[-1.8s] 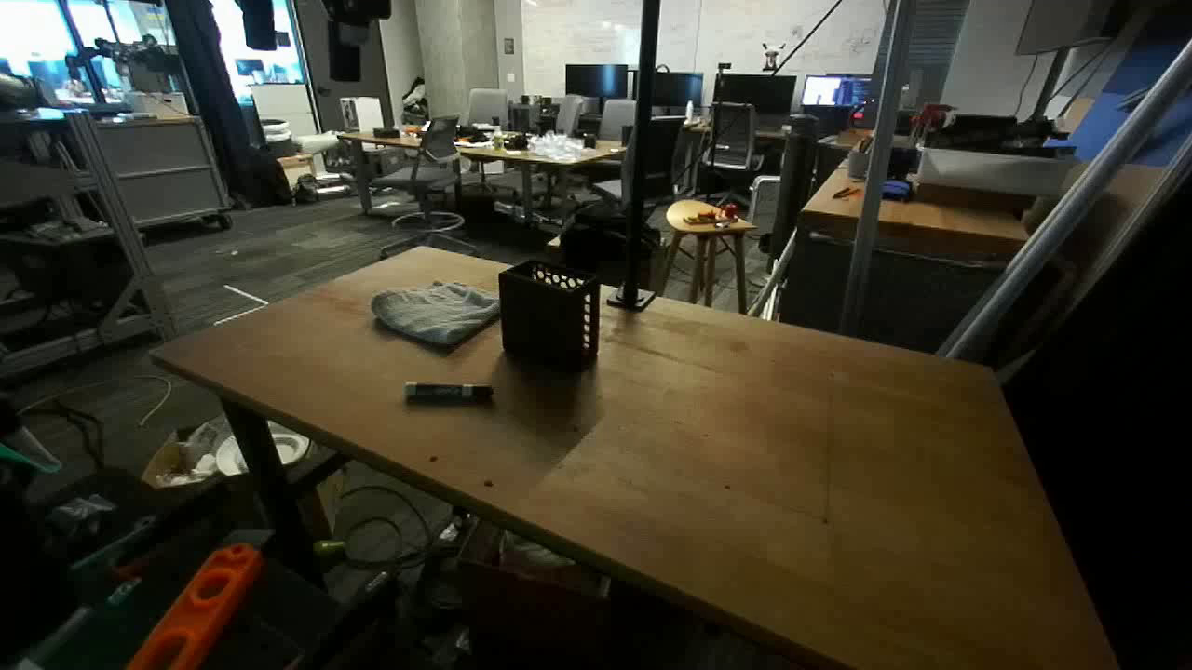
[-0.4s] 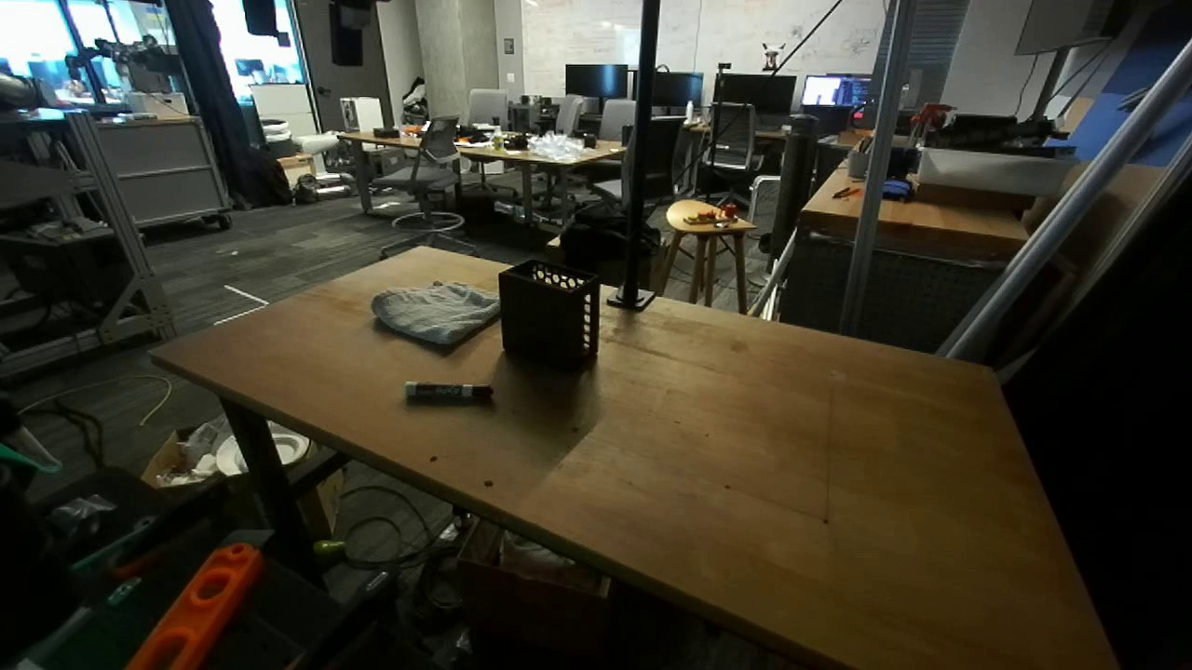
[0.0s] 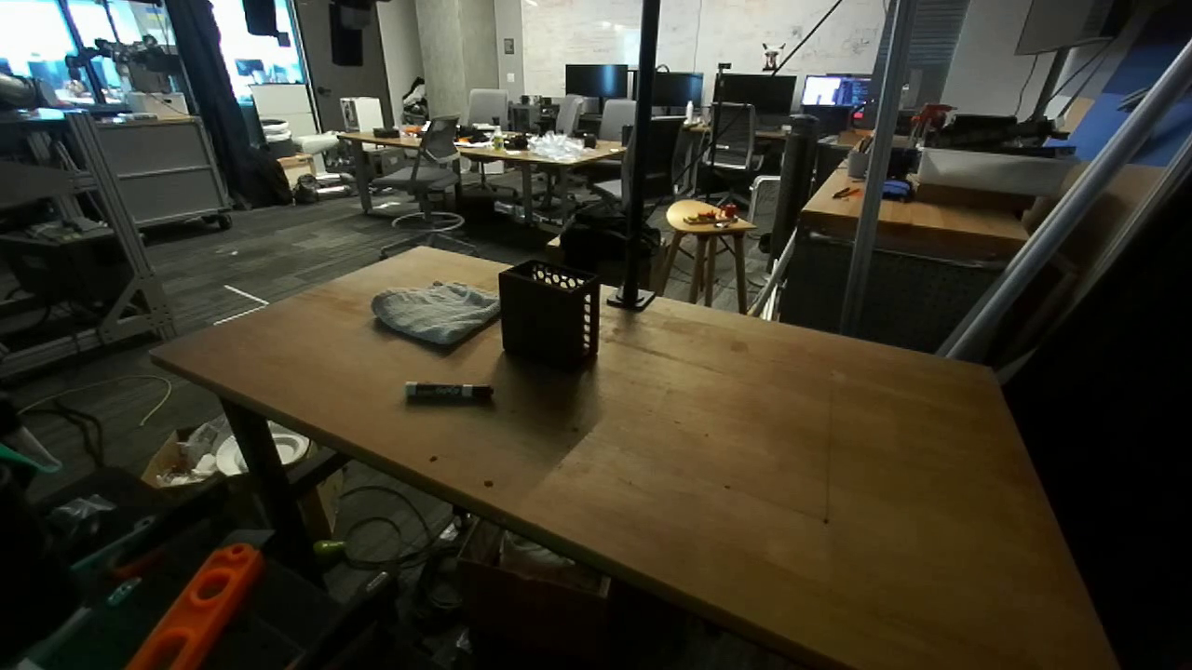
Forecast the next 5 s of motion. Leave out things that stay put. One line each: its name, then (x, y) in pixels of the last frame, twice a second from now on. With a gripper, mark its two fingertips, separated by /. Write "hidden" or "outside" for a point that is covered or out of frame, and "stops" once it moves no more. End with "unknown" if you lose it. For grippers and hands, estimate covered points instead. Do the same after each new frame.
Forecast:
gripper: (351, 64)/(271, 39) (351, 64)/(271, 39) (351, 64)/(271, 39) (351, 64)/(271, 39) (351, 64)/(271, 39) (351, 64)/(271, 39) (350, 75)/(271, 49) (380, 105)/(304, 86) (425, 101)/(350, 96) (433, 95)/(369, 98) (454, 114)/(401, 119)

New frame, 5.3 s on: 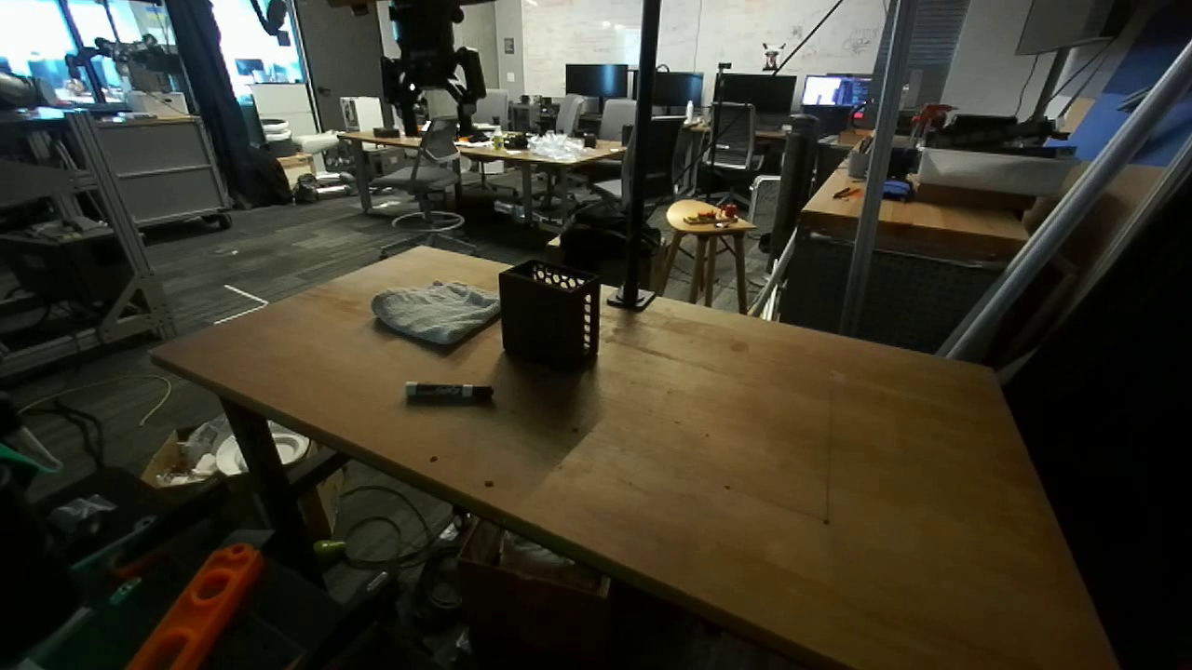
grey cloth: (436, 311) (436, 311) (436, 311) (436, 311) (436, 311) (436, 311) (438, 311) (439, 311) (440, 309) (446, 290) (449, 236)
gripper: (468, 135)/(418, 138) (475, 167)/(427, 167) (474, 202)/(427, 201) (470, 235)/(423, 234) (474, 278)/(429, 277) (479, 305)/(435, 304) (474, 314)/(436, 312) (462, 316)/(449, 315) (460, 315)/(451, 315) (460, 294)/(451, 293) (453, 227)/(444, 227)

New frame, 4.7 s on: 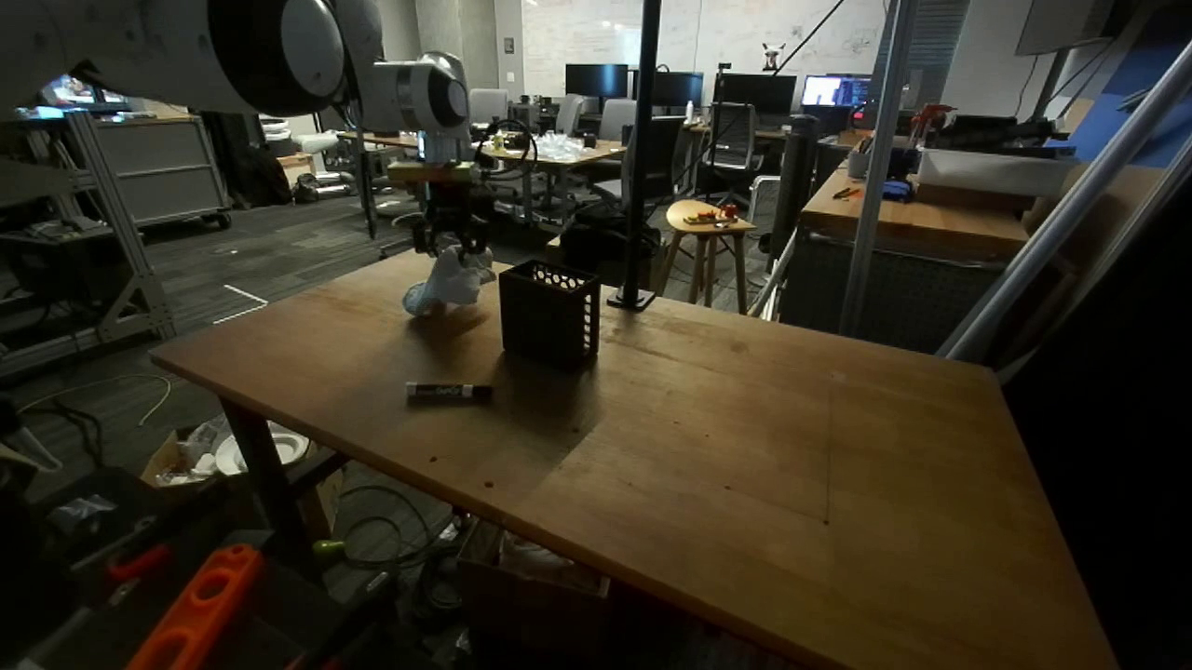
grey cloth: (449, 281) (449, 213) (491, 194) (536, 196) (540, 238) (537, 267) (529, 274) (524, 283) stops
gripper: (459, 275)/(450, 275) (455, 206)/(445, 206) (504, 171)/(493, 171) (547, 187)/(537, 187) (551, 235)/(540, 234) (549, 268)/(539, 266) (536, 271)/(525, 269) (528, 294)/(517, 291) (533, 295)/(522, 291) (539, 292)/(532, 291) (560, 291)/(528, 282)

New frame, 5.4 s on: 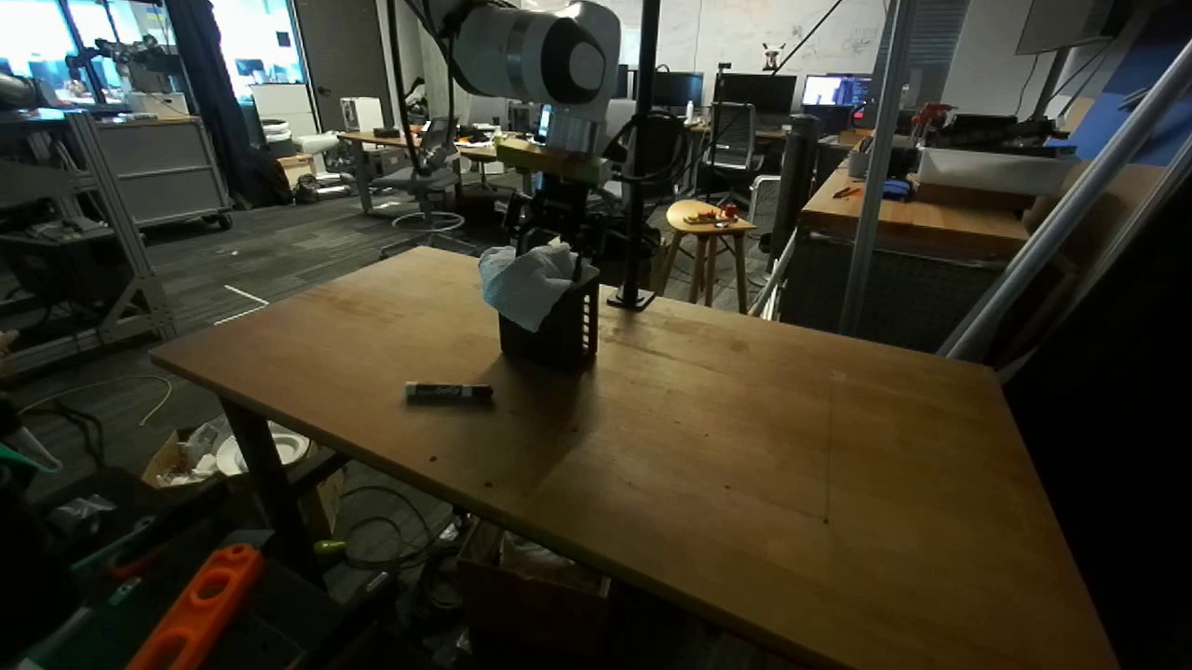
gripper: (575, 282)/(522, 269) (583, 254)/(531, 241) (560, 244)/(538, 239) (537, 246)/(536, 246) (537, 260)/(536, 260) (541, 279)/(539, 278) (537, 310)/(535, 309) (533, 315)/(530, 314) (536, 311)/(533, 310) (542, 281)/(540, 281) (543, 252)/(541, 252)

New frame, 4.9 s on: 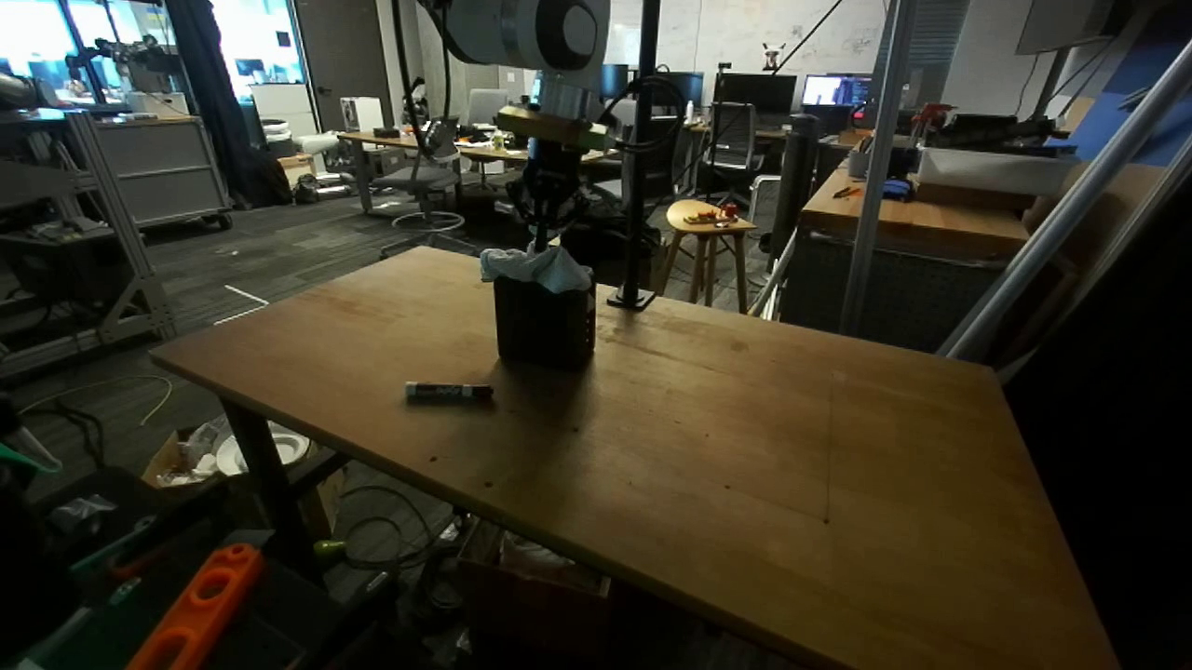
grey cloth: (538, 277) (538, 277) (538, 277) (538, 278) (538, 279) (536, 281) (534, 284) (530, 289) (517, 294) stops
gripper: (542, 255)/(540, 254) (549, 244)/(547, 244) (555, 231)/(553, 231) (541, 248)/(539, 248) (549, 269)/(547, 269) (551, 278)/(548, 278) (545, 290)/(543, 289) (536, 304)/(534, 304) (517, 323)/(515, 323) (516, 322)/(514, 321) (538, 281)/(536, 281)

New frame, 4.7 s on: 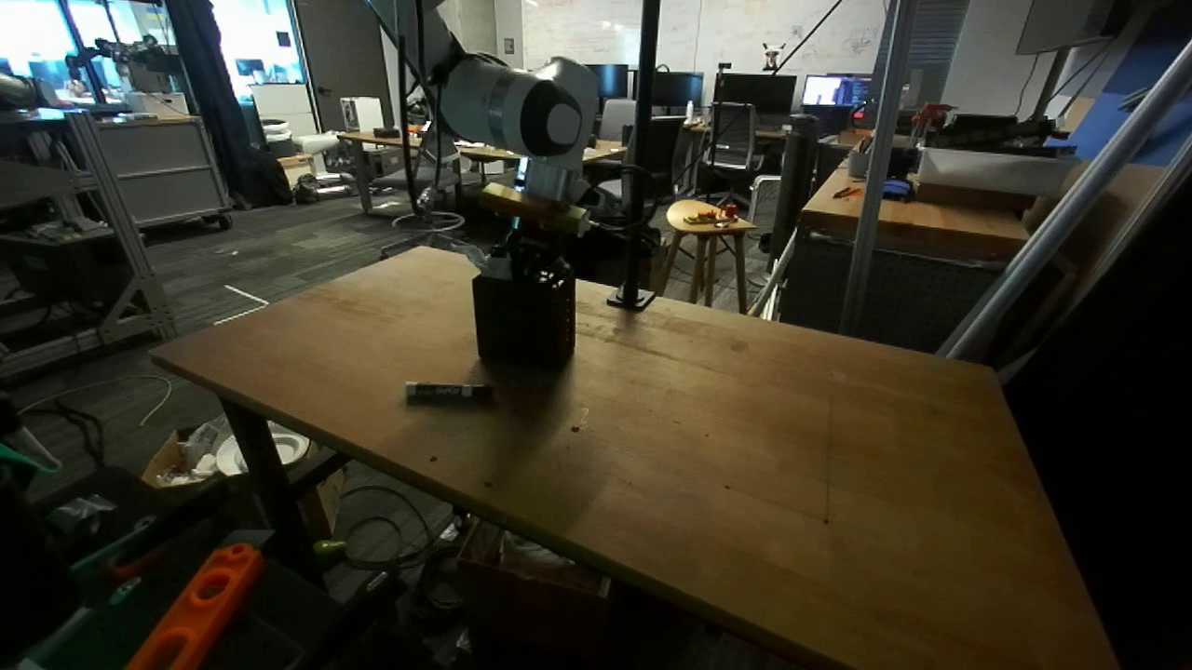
gripper: (520, 316)/(519, 316) (544, 257)/(542, 257) (508, 213)/(506, 213) (467, 199)/(461, 199) (458, 220)/(438, 220) (474, 231)/(422, 230) (492, 228)/(434, 230) (498, 239)/(441, 242) (496, 250)/(450, 252) (485, 257)/(472, 258) (482, 267)/(477, 267)

